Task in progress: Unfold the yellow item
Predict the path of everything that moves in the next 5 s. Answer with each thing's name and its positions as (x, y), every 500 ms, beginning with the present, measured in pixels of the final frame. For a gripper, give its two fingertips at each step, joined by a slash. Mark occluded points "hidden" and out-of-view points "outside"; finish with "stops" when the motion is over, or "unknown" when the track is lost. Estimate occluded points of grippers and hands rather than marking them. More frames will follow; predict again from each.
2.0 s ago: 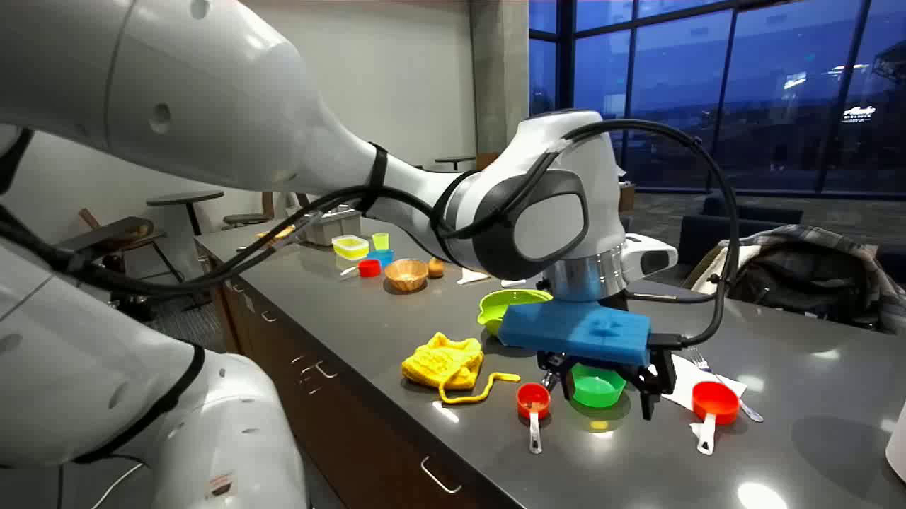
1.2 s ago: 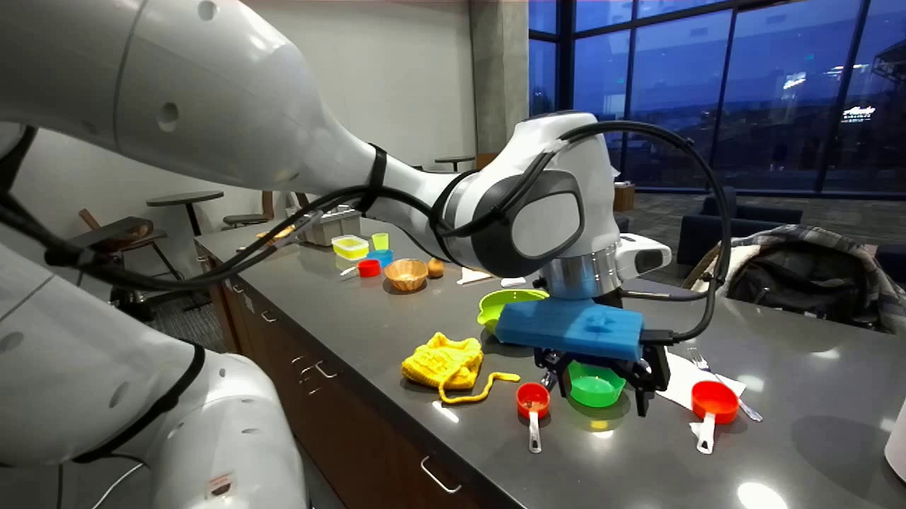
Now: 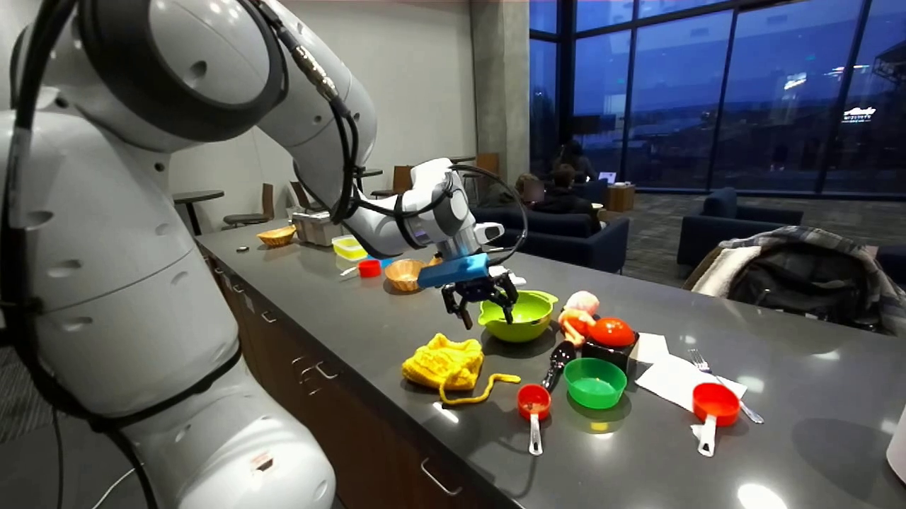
yellow knitted cloth: (444, 365) (444, 365) (444, 365) (444, 365) (444, 365) (444, 366) (444, 366) (443, 365) (440, 359) (438, 347) (440, 336)
gripper: (509, 323)/(472, 327) (506, 319)/(469, 325) (494, 336)/(461, 334) (456, 338)/(430, 330) (445, 340)/(422, 332) (446, 350)/(423, 341) (441, 357)/(424, 349) (432, 355)/(429, 354) (425, 344)/(423, 344) (429, 322)/(428, 322) (434, 306)/(432, 306)

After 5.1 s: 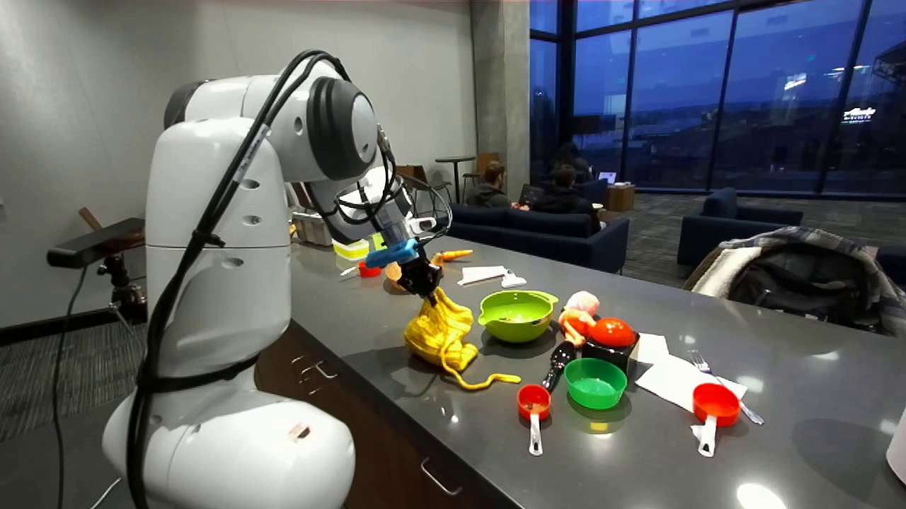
yellow knitted cloth: (440, 334) (444, 330) (451, 321) (468, 303) (466, 315) (463, 326) (447, 351) (441, 357) (436, 351) (427, 344) (426, 344)
gripper: (434, 304)/(432, 305) (439, 297)/(438, 297) (450, 286)/(448, 286) (464, 261)/(463, 262) (465, 244)/(464, 245) (463, 273)/(461, 274) (450, 296)/(449, 297) (443, 296)/(441, 297) (428, 298)/(426, 298) (410, 301)/(408, 302) (413, 305)/(404, 306)

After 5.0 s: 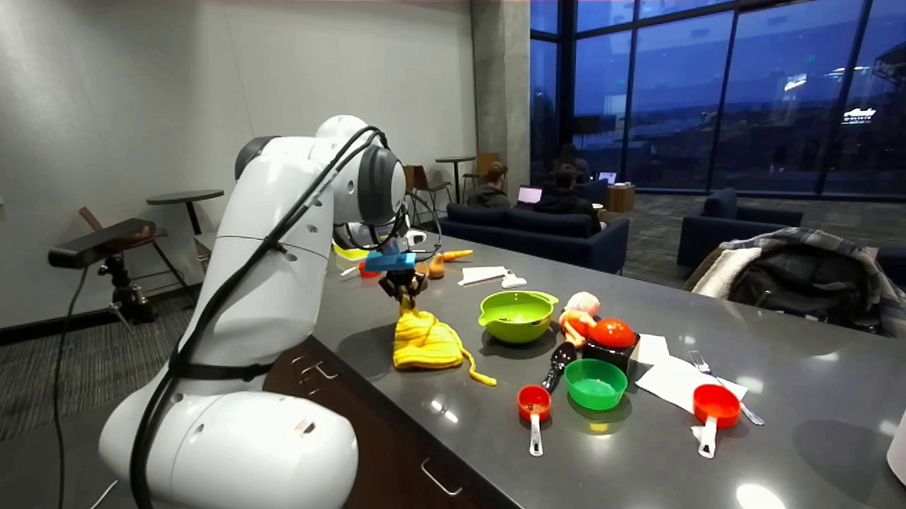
yellow knitted cloth: (426, 344) (426, 344) (425, 344) (425, 344) (425, 344) (425, 345) (423, 346) (424, 349) (433, 356) (442, 363) (442, 363)
gripper: (413, 305)/(404, 306) (430, 294)/(407, 296) (452, 297)/(428, 296) (457, 337)/(439, 329) (447, 358)/(433, 346) (438, 368)/(426, 355) (433, 362)/(428, 357) (433, 360)/(432, 359) (451, 370)/(450, 370) (461, 370)/(452, 368) (466, 352)/(448, 348)

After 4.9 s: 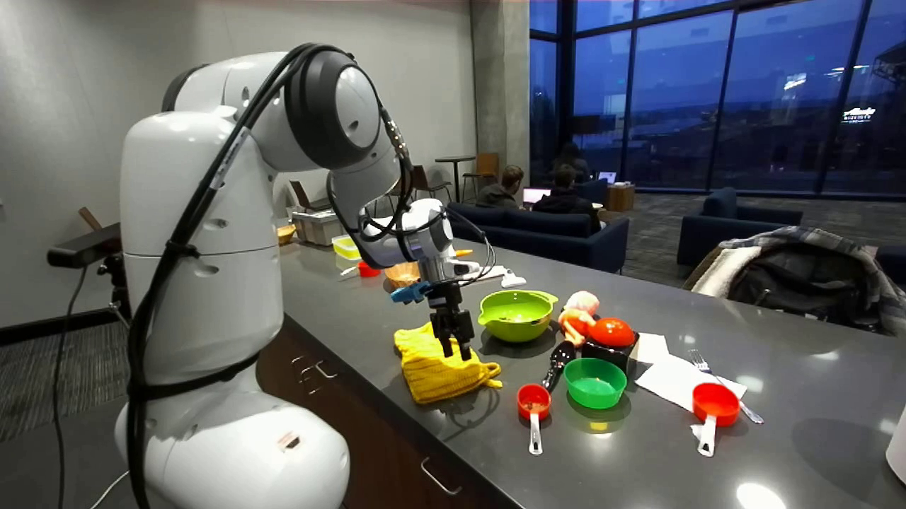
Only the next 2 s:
gripper: (466, 360)/(449, 357) (462, 330)/(443, 323) (459, 312)/(438, 305) (467, 301)/(446, 295) (484, 287)/(459, 279)

